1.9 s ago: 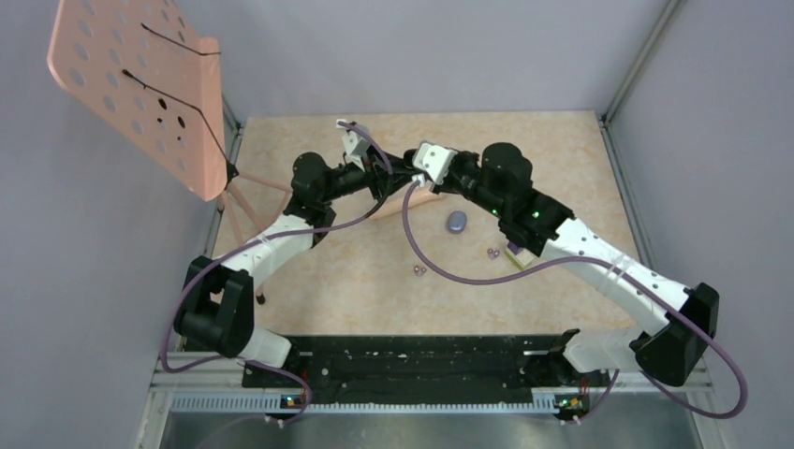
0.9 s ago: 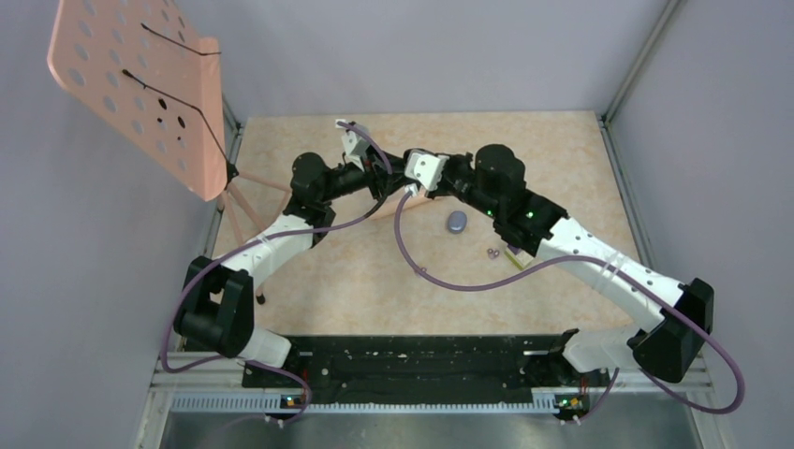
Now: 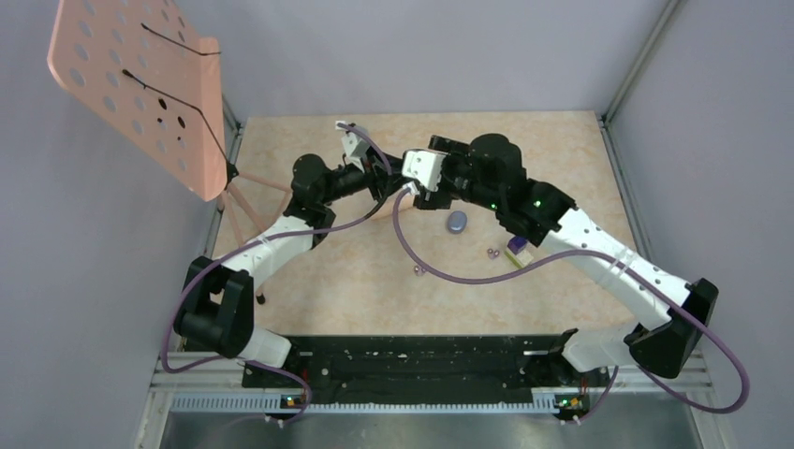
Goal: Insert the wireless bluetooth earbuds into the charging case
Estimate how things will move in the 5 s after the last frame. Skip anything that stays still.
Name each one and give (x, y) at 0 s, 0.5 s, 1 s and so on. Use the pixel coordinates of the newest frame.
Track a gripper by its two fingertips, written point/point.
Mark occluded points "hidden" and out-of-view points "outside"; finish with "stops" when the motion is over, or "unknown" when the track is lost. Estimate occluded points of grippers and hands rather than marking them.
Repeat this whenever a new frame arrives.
black charging case: hidden (418, 167) (418, 173) (416, 181) (392, 208) (380, 228) stops
robot's left gripper: (415, 166)/(419, 172) (418, 173)/(421, 181) (419, 177)/(421, 185) (413, 181)/(416, 187) (389, 216)/(393, 217) (375, 230)/(383, 229) (356, 226)/(381, 228) (358, 227)/(385, 231) (362, 227)/(387, 233) (363, 226)/(388, 232) (373, 223)/(394, 228)
robot's right gripper: (419, 183)/(428, 148) (425, 165)/(436, 123) (418, 202)/(421, 168) (454, 201)/(467, 168) (477, 223)/(500, 200) (469, 211)/(492, 194) (448, 228)/(470, 218) (439, 221)/(463, 213) (446, 230)/(469, 220) (446, 229)/(467, 220) (454, 228)/(466, 221)

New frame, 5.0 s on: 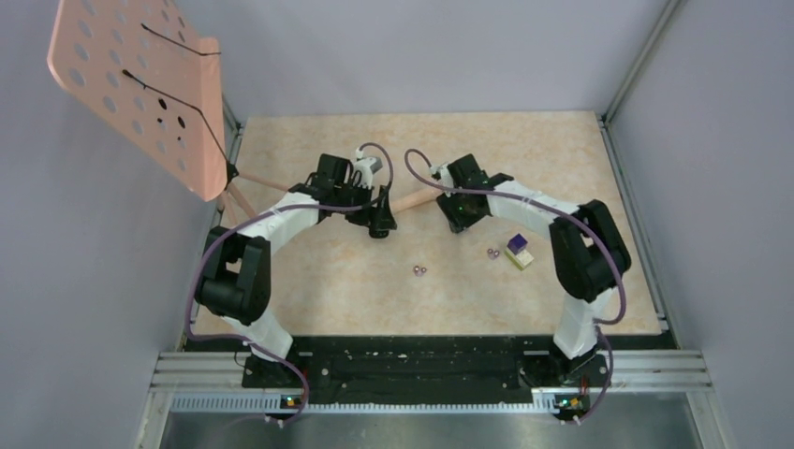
lavender charging case: hidden (455, 177) (448, 170) (444, 170) (444, 167) (443, 165) (442, 163) (436, 158) (434, 169) stops
robot's left gripper: (376, 220)/(396, 226) (406, 187)/(415, 198) (427, 168)/(434, 179) (437, 166)/(442, 175) (439, 166)/(444, 175) (442, 169)/(445, 177) (442, 170)/(445, 175) (437, 158)/(436, 165) (436, 171)/(435, 179) stops
robot's right gripper: (456, 227)/(467, 220) (459, 189)/(467, 174) (450, 180)/(458, 164) (444, 183)/(452, 168) (444, 178)/(451, 163) (442, 175)/(450, 160) (442, 175)/(450, 160) (455, 178)/(474, 147) (436, 175)/(448, 158) (442, 159)/(456, 147) (456, 150)/(469, 141)

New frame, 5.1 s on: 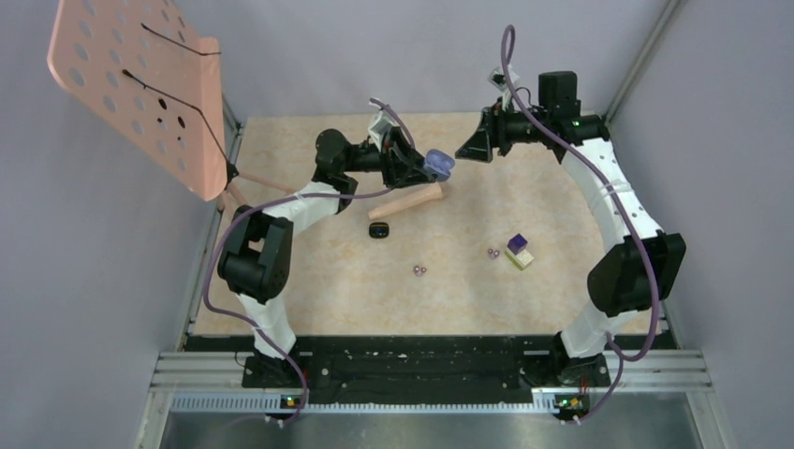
lavender charging case: (438, 165) (438, 164) (438, 161) (437, 160) (434, 159) (435, 158) (431, 159) (425, 160) (417, 161) (410, 160) (408, 161)
robot's left gripper: (437, 170)/(435, 177) (437, 169)/(436, 177) (437, 166)/(437, 173) (438, 165)/(437, 171) (438, 163)/(438, 173) (438, 167)/(438, 172) (435, 166)/(435, 171) (428, 168)/(429, 172) (415, 167)/(417, 171) stops
robot's right gripper: (455, 154)/(466, 145) (448, 157)/(454, 149) (444, 159)/(446, 155) (446, 154)/(446, 153) (443, 150)/(444, 149) (444, 149)/(445, 148) (443, 148)/(456, 129) (478, 213)/(481, 211) (483, 255)/(484, 254) (488, 256)/(488, 254) (490, 258)/(491, 255)

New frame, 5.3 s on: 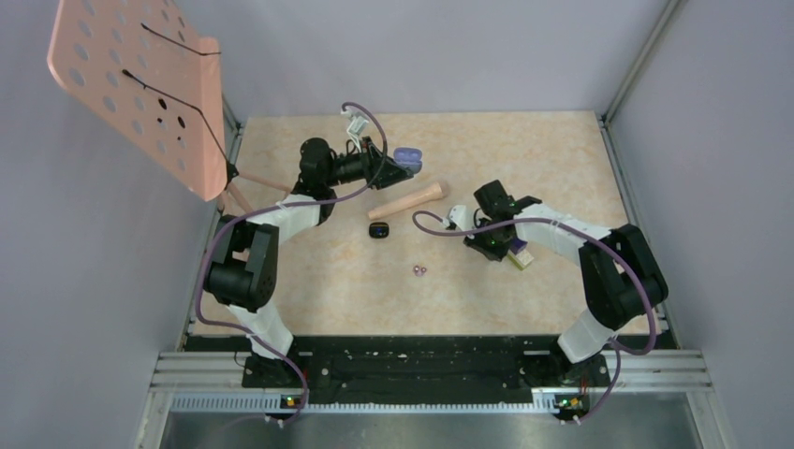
robot's right gripper: (490, 257)/(492, 253) (494, 253)/(495, 249) (492, 253)/(495, 246) (493, 257)/(493, 256) (496, 260)/(497, 258) (497, 258)/(498, 253) (500, 251)/(500, 250) (489, 241)/(489, 241) (496, 258)/(497, 253) (499, 249)/(501, 244) (502, 250)/(503, 245)

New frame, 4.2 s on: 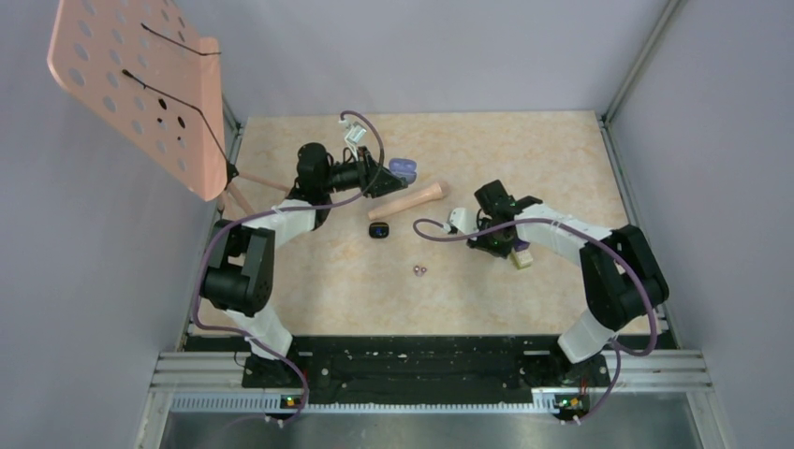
robot's right gripper: (496, 254)/(498, 249) (501, 247)/(502, 242) (503, 250)/(504, 245) (500, 247)/(502, 240) (501, 252)/(502, 250) (502, 254)/(504, 249) (500, 241)/(500, 241) (491, 227)/(491, 227) (503, 245)/(503, 238) stops

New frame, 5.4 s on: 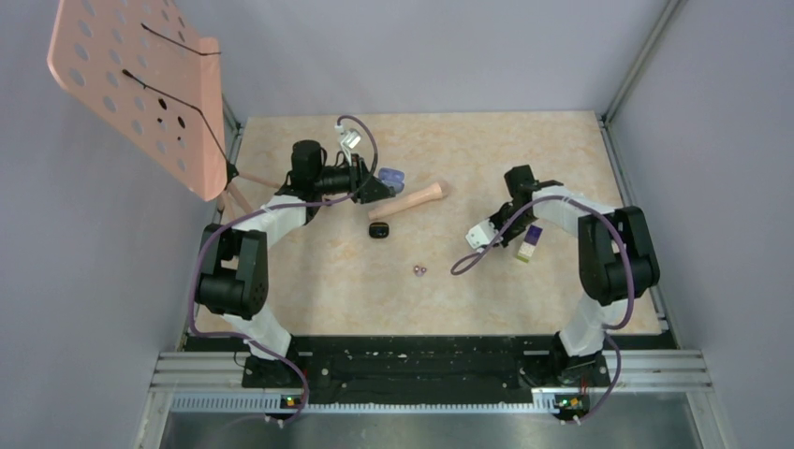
lavender charging case: (390, 181) (390, 180) (390, 180) (390, 179) (390, 181) (389, 181) (389, 180) (388, 180) (388, 177) (380, 174) (369, 169)
robot's left gripper: (391, 190)/(395, 192) (391, 191)/(394, 194) (392, 188)/(395, 190) (391, 188)/(395, 190) (391, 190)/(395, 192) (390, 190)/(394, 192) (390, 189)/(393, 192) (389, 189)/(393, 191) (390, 186)/(393, 189) (382, 185)/(387, 188) (372, 175)/(377, 176)
robot's right gripper: (498, 234)/(496, 231) (488, 237)/(488, 237) (468, 243)/(472, 240) (479, 250)/(480, 248) (472, 252)/(471, 250) (471, 250)/(469, 247) (468, 241)/(466, 239) (467, 236)/(467, 236) (465, 241)/(465, 239) (439, 243)/(438, 239) (416, 271)/(416, 269)

